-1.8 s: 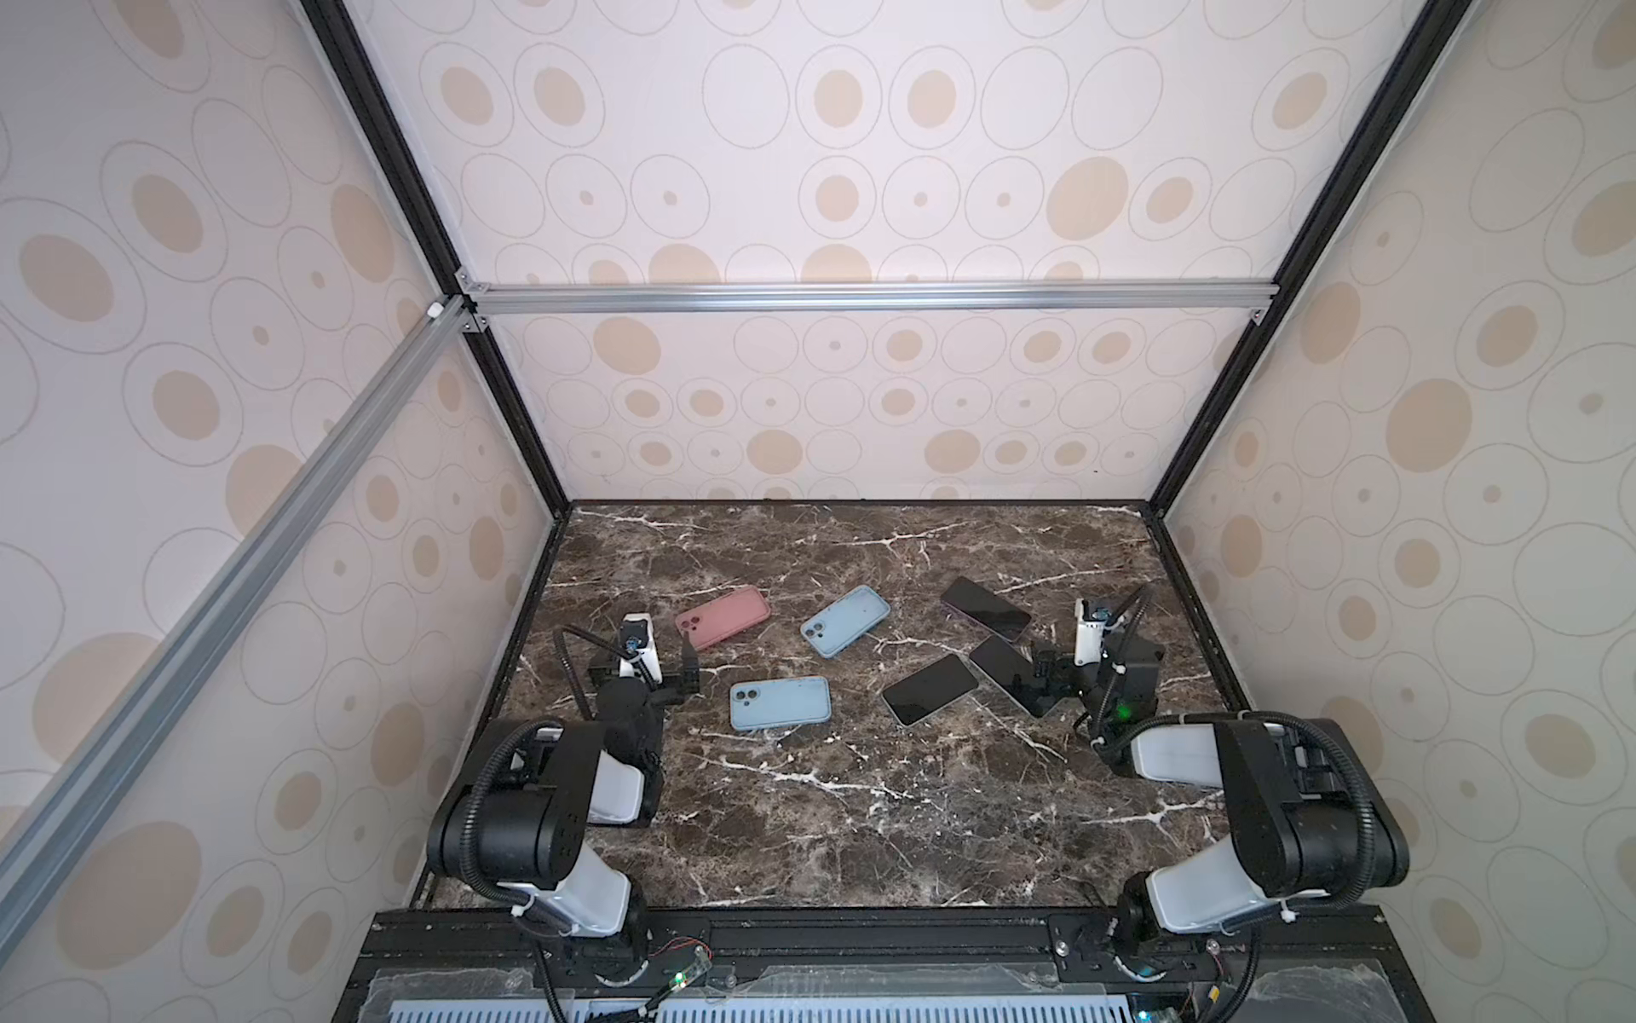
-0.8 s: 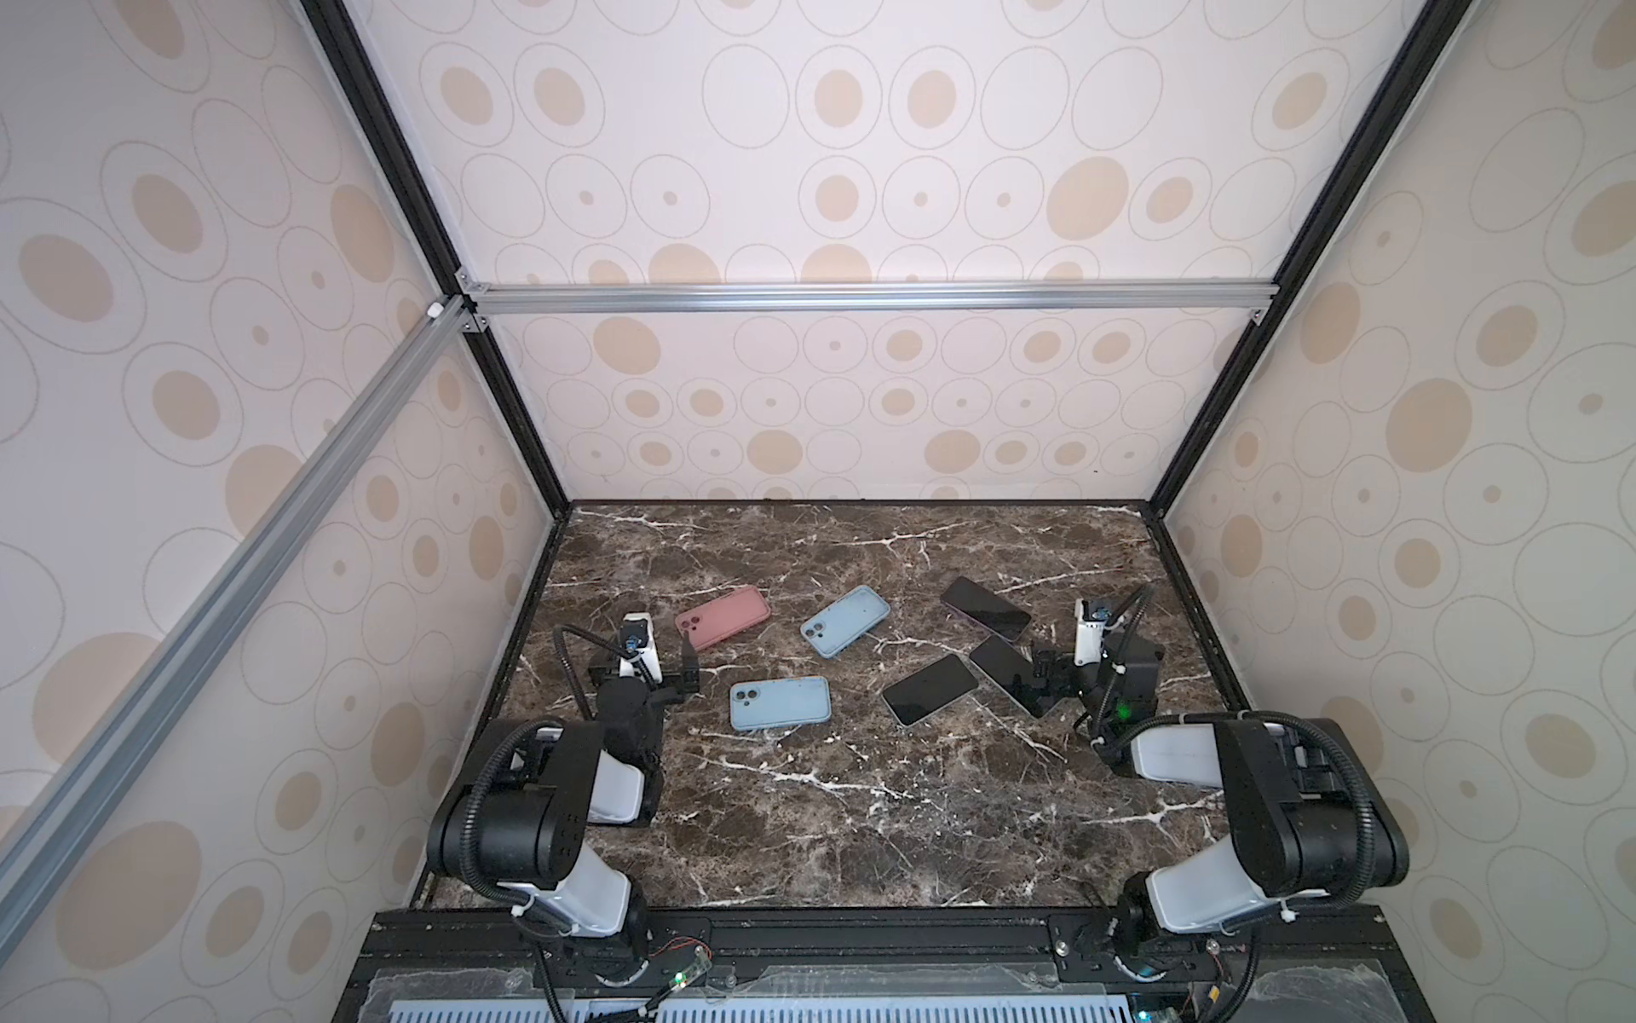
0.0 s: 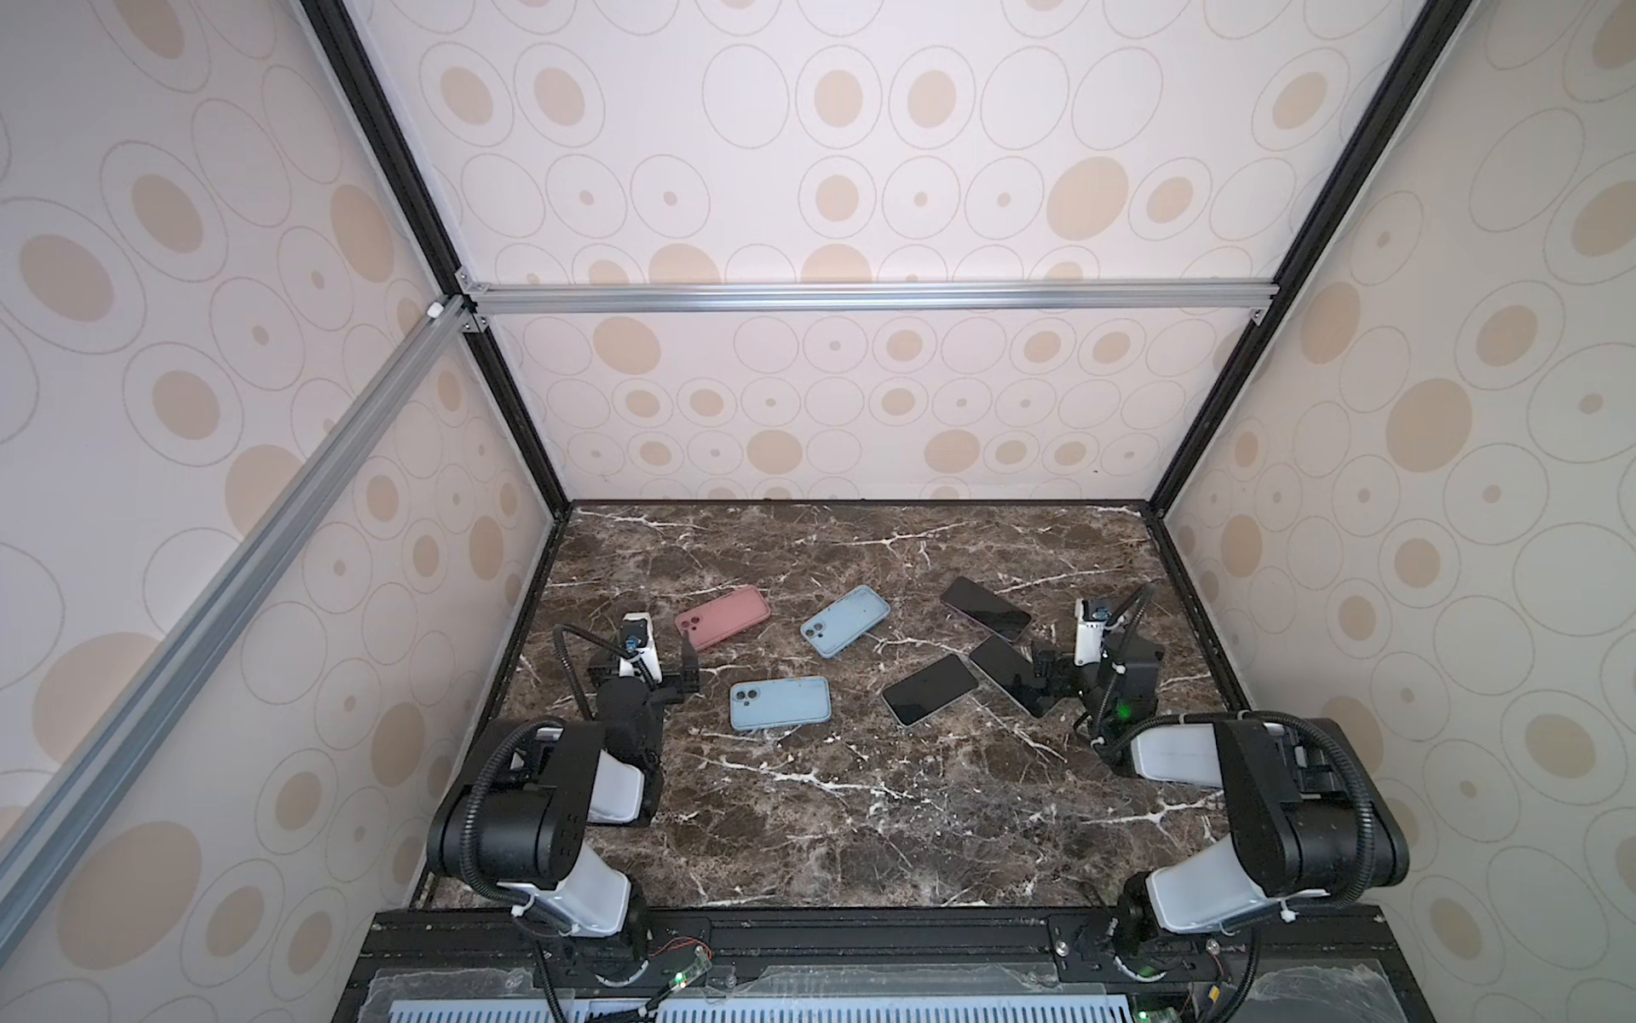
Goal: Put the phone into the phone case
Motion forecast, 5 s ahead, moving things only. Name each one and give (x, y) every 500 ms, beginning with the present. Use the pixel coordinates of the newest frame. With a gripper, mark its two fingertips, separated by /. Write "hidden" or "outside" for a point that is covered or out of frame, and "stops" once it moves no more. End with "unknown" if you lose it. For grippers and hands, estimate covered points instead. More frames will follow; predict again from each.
light blue phone case: (780, 703) (780, 703) (780, 703) (780, 703) (780, 703) (780, 703) (780, 703) (780, 703) (783, 703) (796, 706) (821, 713)
robot's left gripper: (614, 638)/(682, 635) (592, 624)/(663, 613) (620, 599)/(693, 592) (673, 610)/(743, 616) (683, 626)/(747, 632) (694, 659)/(744, 657) (705, 690)/(742, 687) (722, 707)/(741, 705) (730, 707)/(736, 706) (747, 708)/(749, 707) (776, 714)/(778, 714)
robot's right gripper: (1034, 643)/(1094, 642) (1046, 624)/(1110, 626) (1034, 621)/(1098, 620) (1011, 646)/(1071, 640) (997, 671)/(1056, 663) (989, 677)/(1049, 666) (975, 685)/(1033, 670) (978, 677)/(1037, 661) (982, 674)/(1043, 659) stops

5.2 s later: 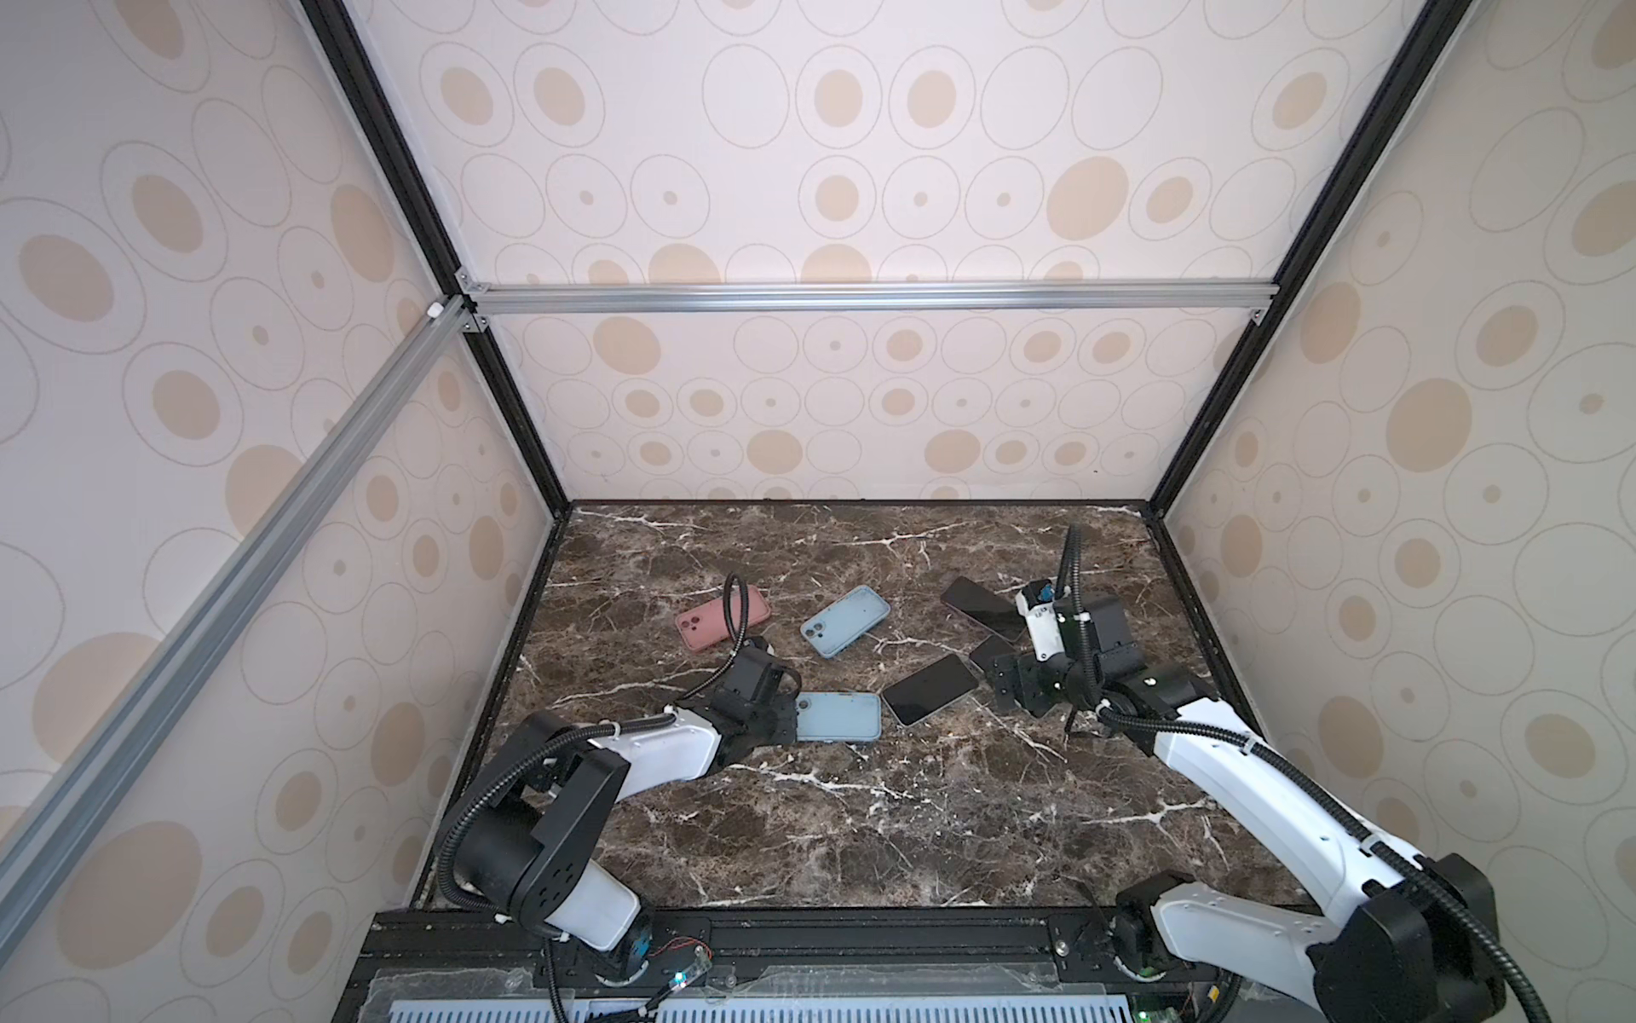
robot's left gripper: (780, 715)/(782, 715) (787, 713)/(790, 713) (781, 713)/(783, 713) (775, 717)/(777, 717) (776, 723)/(795, 722) (789, 727)/(813, 725) (783, 727)/(820, 725) (794, 678)/(851, 694) (790, 675)/(846, 696) (748, 684)/(813, 697) (723, 695)/(791, 705)
robot's right gripper: (988, 672)/(1051, 657) (989, 674)/(1052, 659) (989, 677)/(1051, 663) (988, 678)/(1050, 664) (987, 683)/(1049, 669) (981, 689)/(1043, 674) (980, 688)/(1040, 673) (980, 682)/(1042, 668) (961, 690)/(1013, 659) (936, 681)/(951, 621) (938, 705)/(936, 647)

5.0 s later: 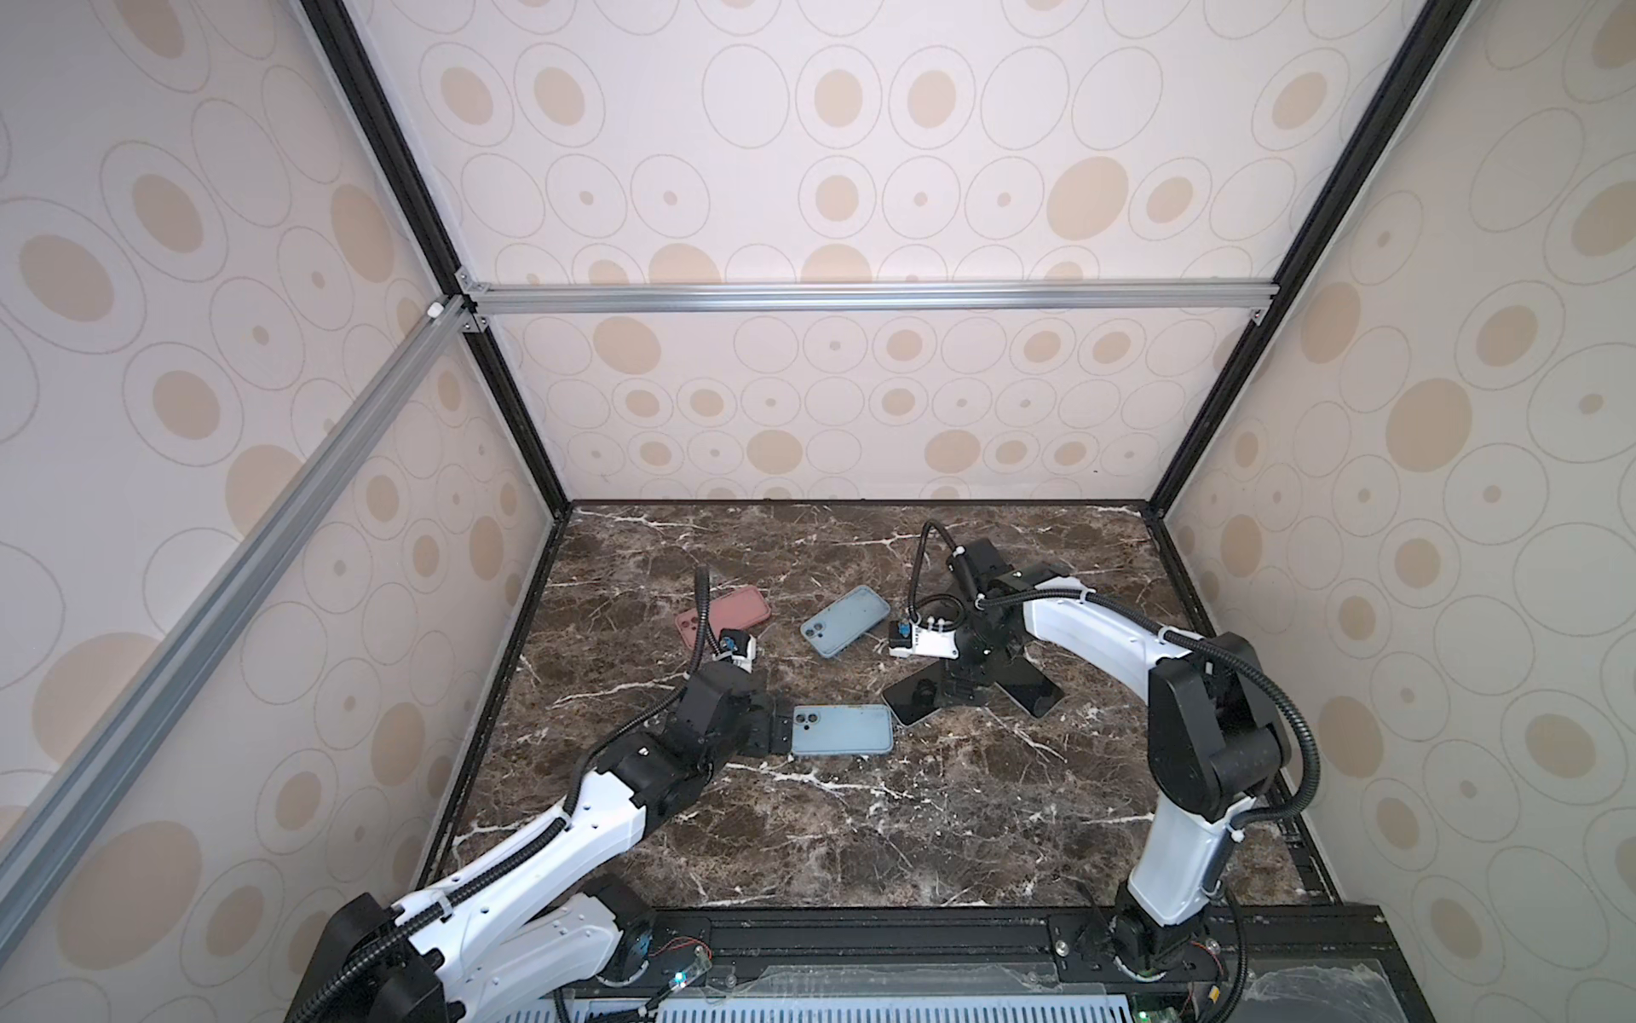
robot's left gripper: (723, 695)/(791, 705) (721, 694)/(788, 703) (719, 694)/(786, 703) (718, 695)/(786, 703) (717, 693)/(785, 701) (717, 692)/(785, 700) (719, 689)/(787, 697) (723, 684)/(789, 692) (739, 683)/(800, 691) (758, 683)/(814, 690) (790, 686)/(837, 694)

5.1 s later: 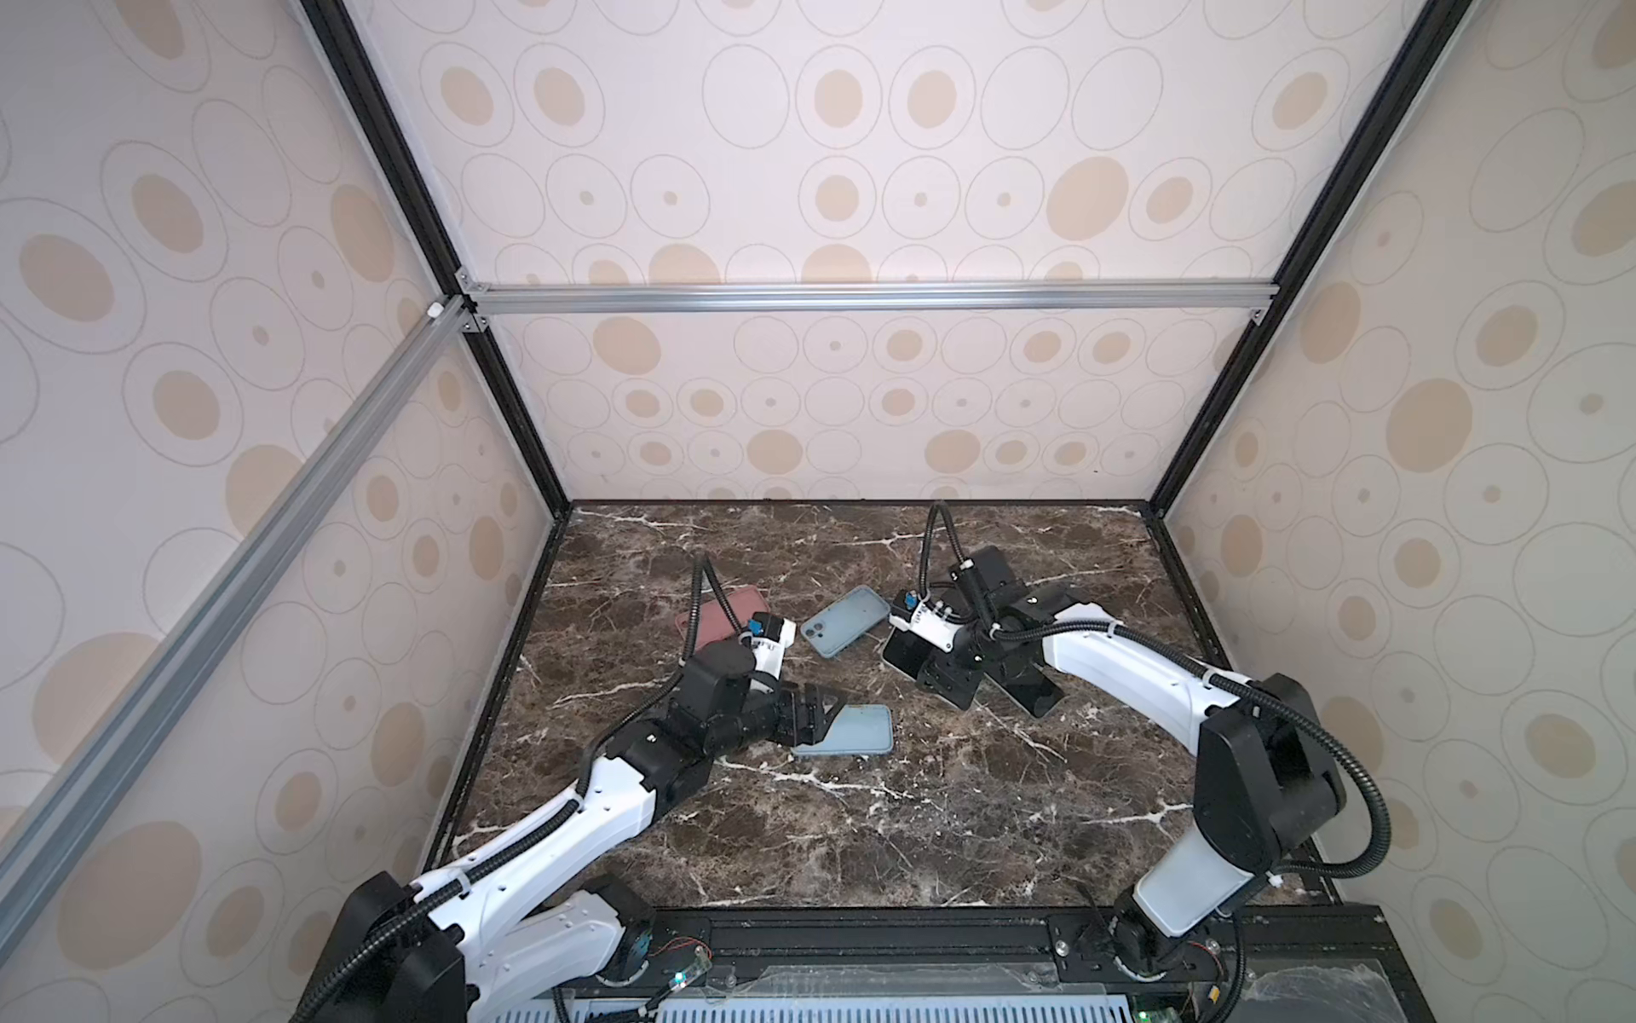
black phone with light edge: (930, 668) (915, 675) (896, 685) (889, 688) (887, 687) (886, 682) (879, 662) (874, 652) (866, 640) (863, 624) (866, 611)
robot's left gripper: (798, 687)/(843, 696) (819, 671)/(847, 675) (832, 669)/(854, 672) (840, 673)/(852, 674) (843, 672)/(847, 672) (843, 666)/(846, 666) (834, 652)/(837, 653) (832, 646)/(835, 647) (827, 639)/(830, 639) (820, 622)/(823, 623) (818, 613)/(820, 615)
robot's right gripper: (921, 684)/(941, 647) (903, 695)/(920, 652) (878, 711)/(892, 663) (871, 710)/(884, 660) (872, 704)/(885, 654) (876, 703)/(895, 651) (886, 708)/(916, 646) (890, 709)/(925, 645) (896, 693)/(939, 634) (935, 640)/(965, 624) (918, 620)/(923, 613)

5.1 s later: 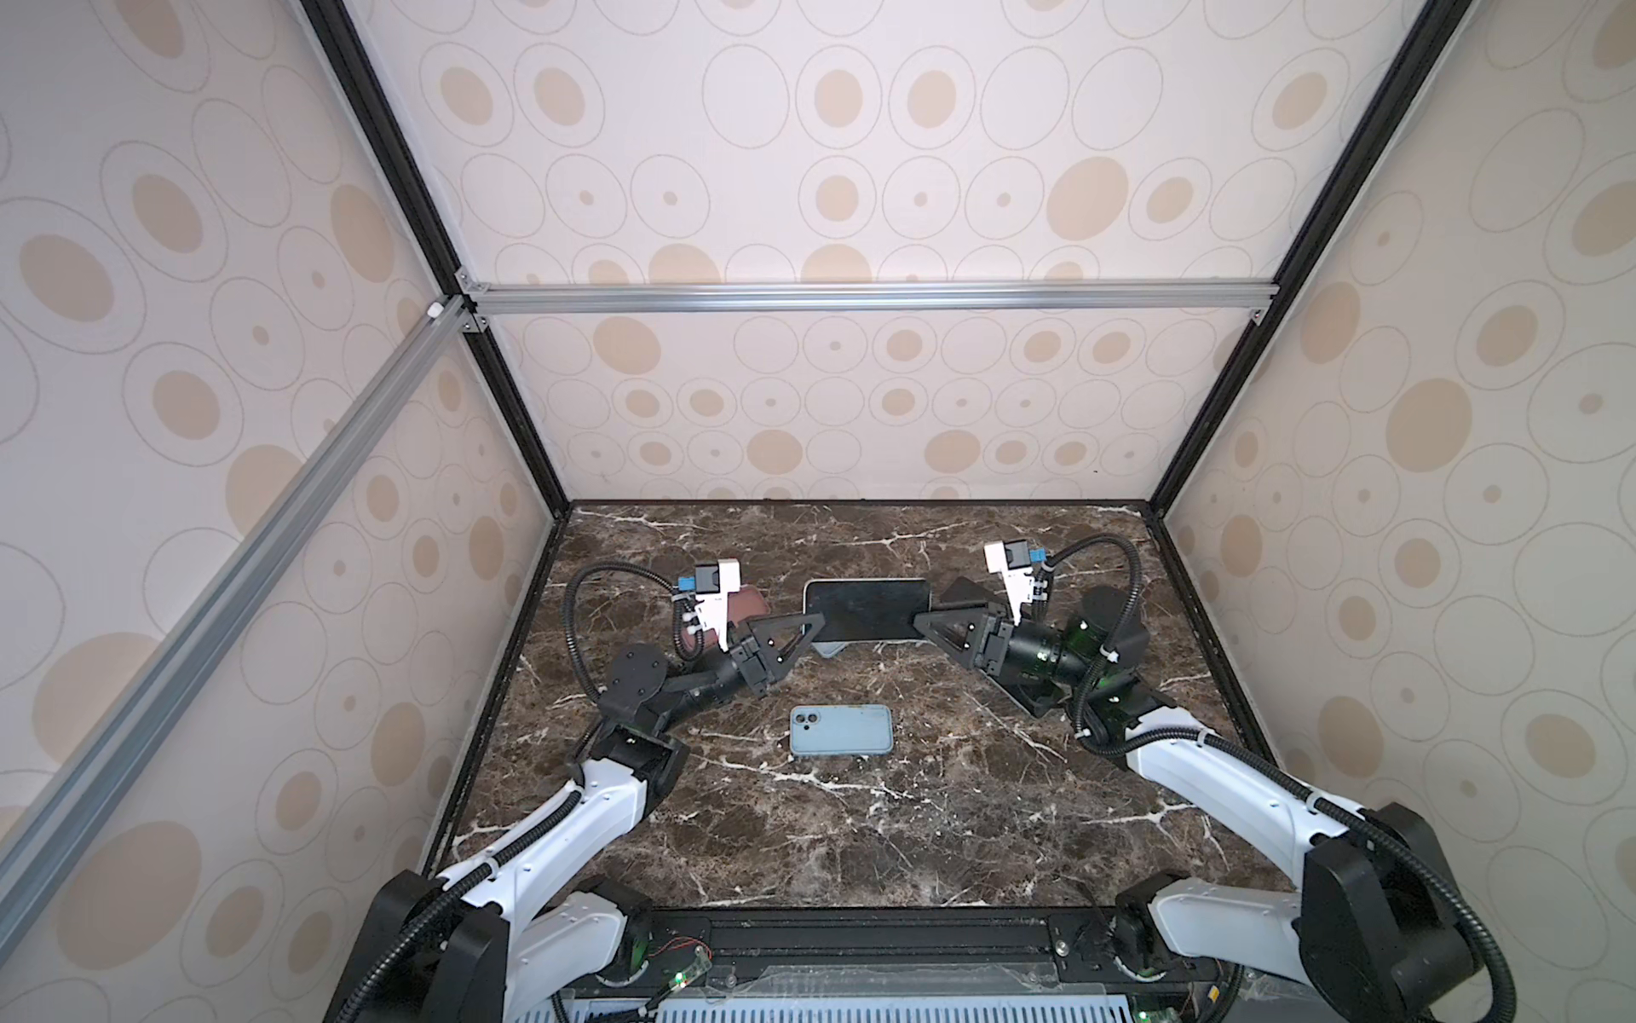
black phone with light edge: (867, 609) (868, 609) (869, 609) (867, 613) (870, 614) (886, 626) (898, 643) (902, 661) (888, 690) (878, 704) (871, 708)
robot's left gripper: (817, 614)/(818, 616) (816, 612)/(818, 614) (815, 615)/(816, 616) (816, 616)/(816, 618) (804, 619)/(816, 625) (770, 652)/(803, 652) (742, 680)/(784, 675) (742, 695)/(782, 689) (757, 717)/(787, 712) (774, 729)/(798, 724) (785, 730)/(805, 726)
robot's right gripper: (917, 620)/(920, 613) (915, 615)/(914, 610) (916, 615)/(915, 614) (917, 618)/(916, 617) (917, 620)/(918, 619) (928, 631)/(930, 631) (935, 646)/(938, 646) (937, 663)/(940, 664) (921, 684)/(924, 685) (906, 701)/(910, 702) (900, 702)/(903, 703)

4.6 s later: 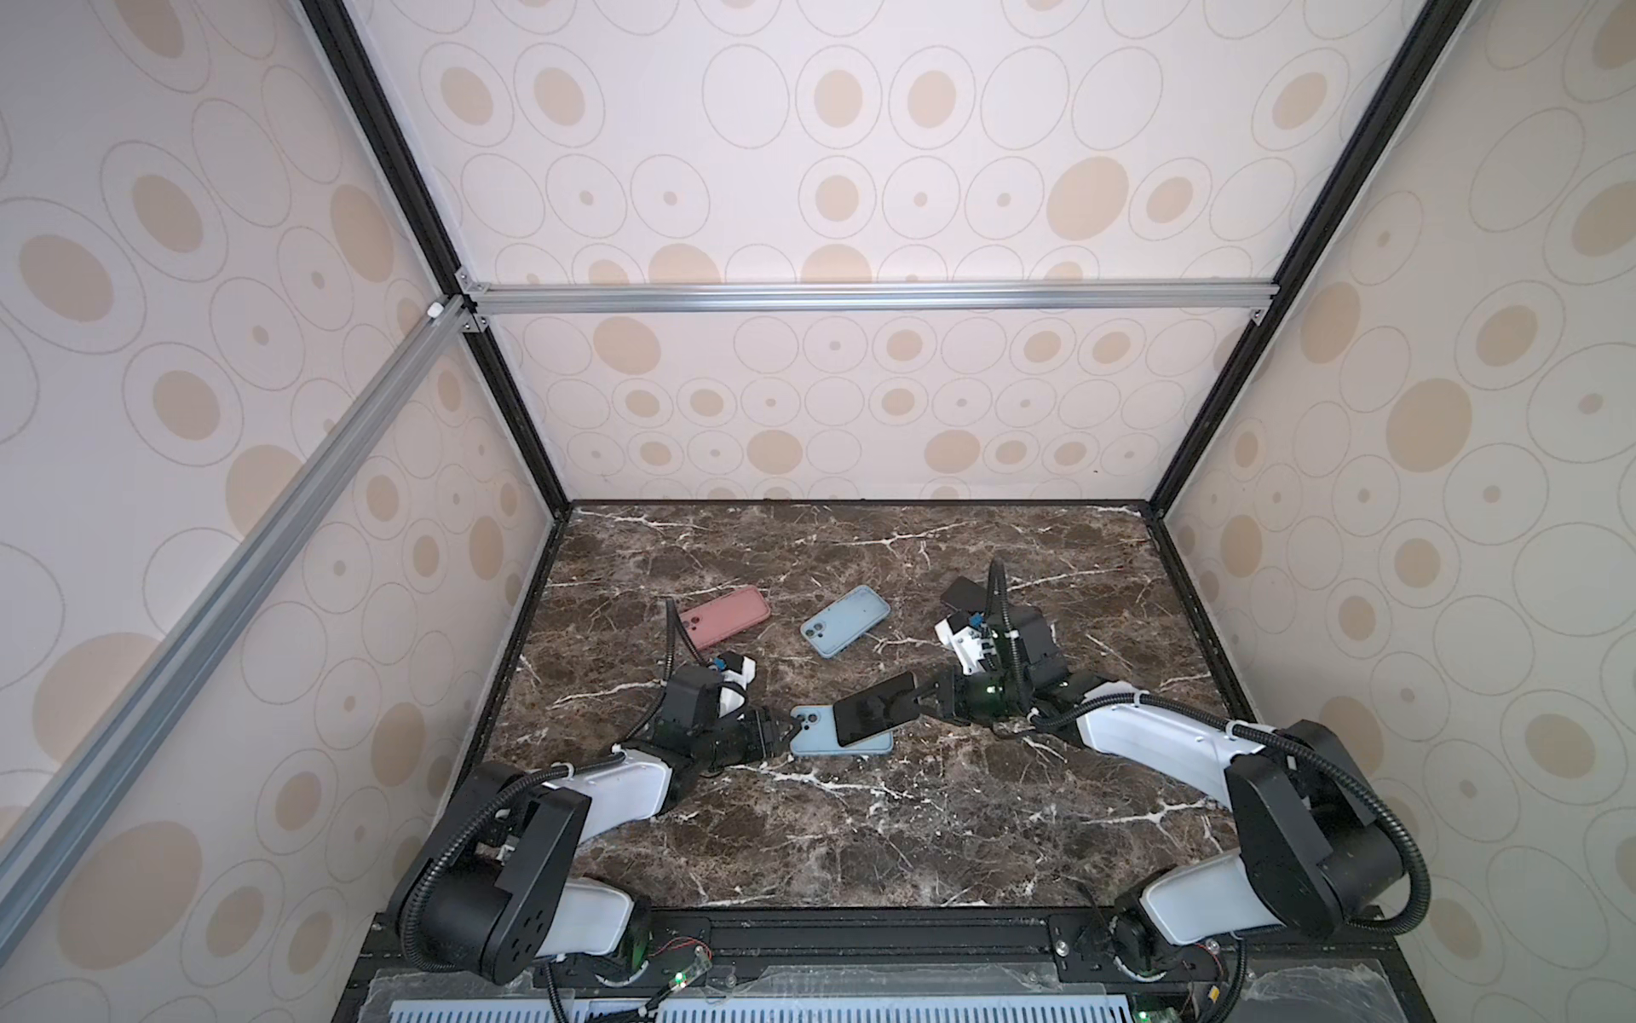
black phone with light edge: (877, 706) (869, 708) (856, 708) (844, 708) (838, 706) (836, 703) (843, 708) (850, 713) stops
robot's left gripper: (777, 730)/(799, 726) (786, 733)/(805, 729) (791, 737)/(808, 733) (793, 735)/(809, 732) (795, 733)/(810, 730) (793, 731)/(807, 728) (793, 731)/(805, 729) (797, 736)/(806, 734) stops
robot's right gripper: (906, 702)/(909, 703) (899, 701)/(902, 703) (887, 701)/(891, 703) (874, 702)/(877, 703) (869, 697)/(871, 699) (866, 693)/(869, 695) (869, 704)/(878, 708) (873, 713)/(889, 716) (892, 715)/(912, 716) stops

